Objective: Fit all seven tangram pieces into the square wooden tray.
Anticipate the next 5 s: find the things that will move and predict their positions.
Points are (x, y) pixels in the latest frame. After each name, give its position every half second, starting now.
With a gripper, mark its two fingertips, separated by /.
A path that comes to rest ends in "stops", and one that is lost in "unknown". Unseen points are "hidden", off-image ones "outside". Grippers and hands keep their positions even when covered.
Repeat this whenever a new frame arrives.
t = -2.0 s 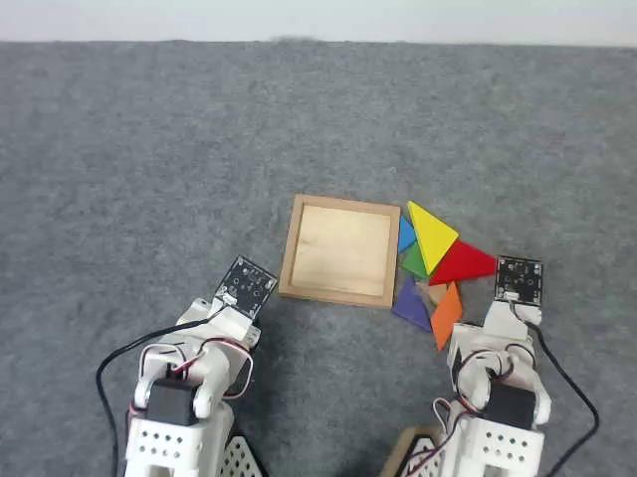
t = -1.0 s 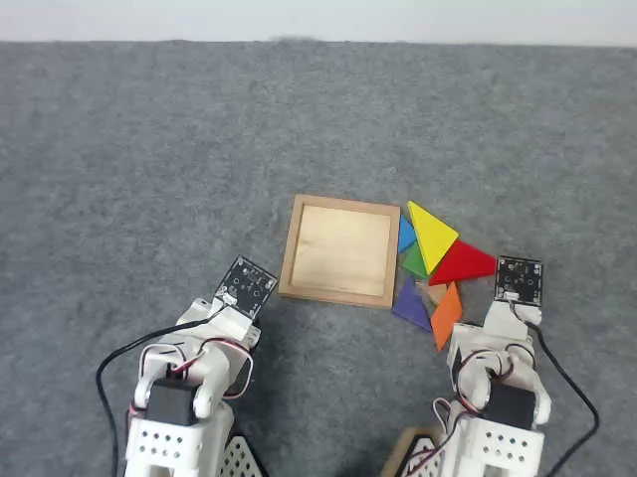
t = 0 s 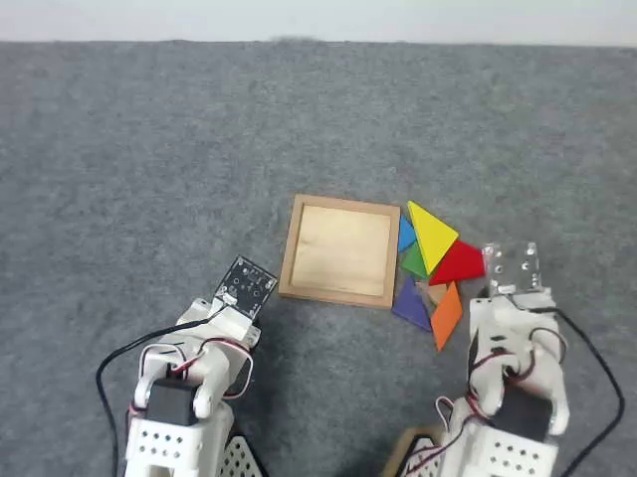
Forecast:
red large triangle: (462, 263) (462, 263) (462, 263) hidden (495, 258) (495, 258) (495, 258) (495, 254) (494, 249) stops
right gripper: (492, 322)/(502, 322) (476, 264)/(486, 261) (457, 259)/(465, 251) (456, 254)/(466, 242) (467, 265)/(484, 243) (484, 256)/(501, 232) (502, 258)/(515, 232) (506, 264)/(517, 234) (499, 265)/(511, 232) (490, 264)/(504, 231) (480, 261)/(497, 230)

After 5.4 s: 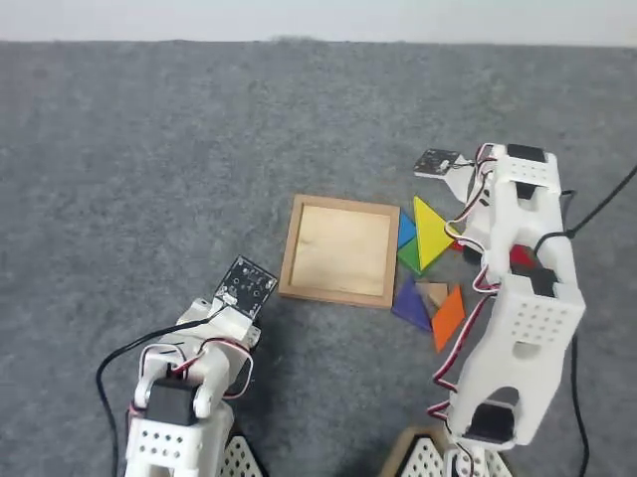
red large triangle: (492, 246) (489, 246) (486, 246) (485, 246) (485, 246) (485, 244) (483, 239) (477, 239) (473, 239) (471, 241) (467, 244)
yellow large triangle: (431, 234) (425, 225) (422, 220) (422, 220) (422, 220) (422, 220) (419, 217) (416, 212) stops
right gripper: (472, 259)/(491, 229) (472, 255)/(493, 226) (477, 240)/(500, 216) (479, 238)/(503, 217) (478, 251)/(501, 228) (475, 260)/(498, 235) (474, 257)/(497, 231) (477, 243)/(499, 222) (473, 237)/(495, 217) (465, 244)/(487, 221) (460, 257)/(482, 229)

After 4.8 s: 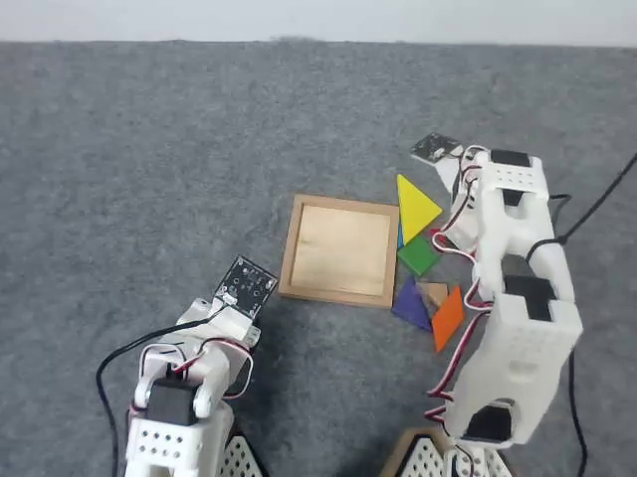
red large triangle: (470, 244) (464, 243) (464, 243) (464, 243) (469, 246) (474, 248) (480, 254) (473, 257) (471, 258) (472, 256) (476, 245)
right gripper: (460, 252)/(483, 227) (460, 263)/(481, 234) (459, 252)/(478, 225) (452, 258)/(471, 229) (453, 247)/(475, 222) (454, 236)/(480, 215) (468, 237)/(496, 222) (462, 243)/(492, 231) (458, 252)/(488, 240) (458, 256)/(485, 246) (462, 246)/(484, 240)

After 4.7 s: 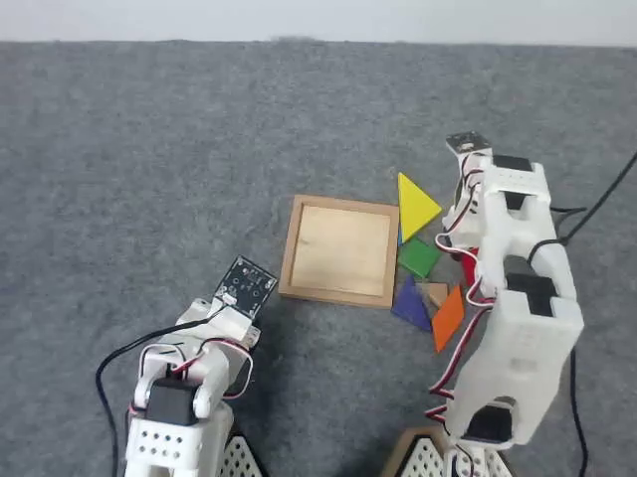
red large triangle: (473, 254) (479, 240) (457, 213) (446, 210) (454, 215) (459, 220) (451, 229) (448, 233) (449, 234) (452, 239) (453, 244)
green square: (419, 257) (419, 257) (419, 257) (419, 257) (419, 257) (419, 258) (418, 260) (418, 261) (418, 261) (417, 264) (416, 271)
right gripper: (459, 256)/(484, 247) (464, 240)/(485, 235) (431, 219)/(454, 213) (418, 210)/(443, 203) (450, 208)/(472, 200) (474, 205)/(494, 195) (468, 196)/(488, 181) (456, 220)/(473, 197) (448, 243)/(461, 214) (450, 253)/(460, 220) (453, 261)/(462, 227)

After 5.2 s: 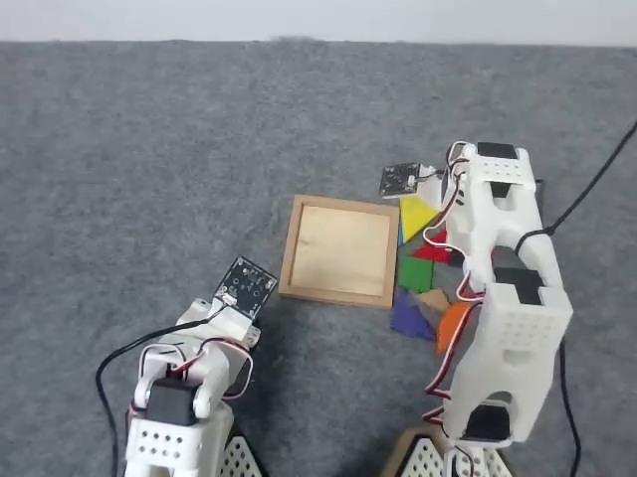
red large triangle: (452, 246) (441, 236) (433, 208) (328, 233) (302, 244) (325, 243) (325, 246) (307, 249) (312, 249) stops
yellow large triangle: (415, 208) (415, 204) (412, 186) stops
green square: (415, 274) (410, 298) (410, 298) hidden hidden hidden (410, 298) hidden hidden (408, 300) (408, 304)
light blue small triangle: (406, 228) (406, 221) (408, 213) (408, 213) (408, 213) (408, 213) hidden (408, 213) hidden hidden hidden
purple medium triangle: (409, 318) (407, 348) stops
brown small triangle: (435, 300) (434, 316) (434, 316) hidden hidden hidden hidden hidden hidden hidden (434, 318)
right gripper: (454, 263)/(463, 231) (451, 255)/(459, 233) (421, 218)/(437, 208) (320, 243)/(335, 241) (292, 244)/(309, 245) (326, 226)/(348, 224) (352, 227)/(372, 224) (332, 245)/(352, 241) (356, 244)/(376, 240) (383, 266)/(402, 263) (408, 281)/(428, 280)

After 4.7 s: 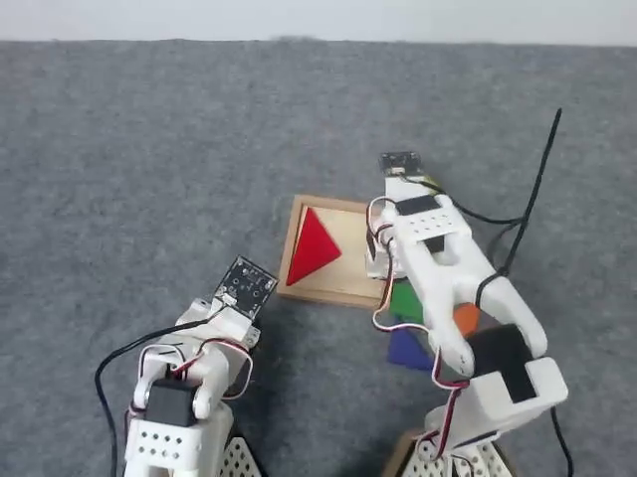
yellow large triangle: (412, 186) (412, 186) (413, 184) (415, 183) (418, 181) (436, 173) (422, 169) (379, 204) (353, 226) (350, 229) (359, 238)
right gripper: (394, 277)/(413, 275) (418, 283)/(438, 283) (411, 249)/(434, 248) (405, 214)/(429, 213) (403, 187)/(429, 185) (424, 179)/(446, 178) (412, 174)/(430, 172) (366, 210)/(383, 205) (338, 232)/(355, 224) (332, 236)/(353, 226) (351, 217)/(375, 208)

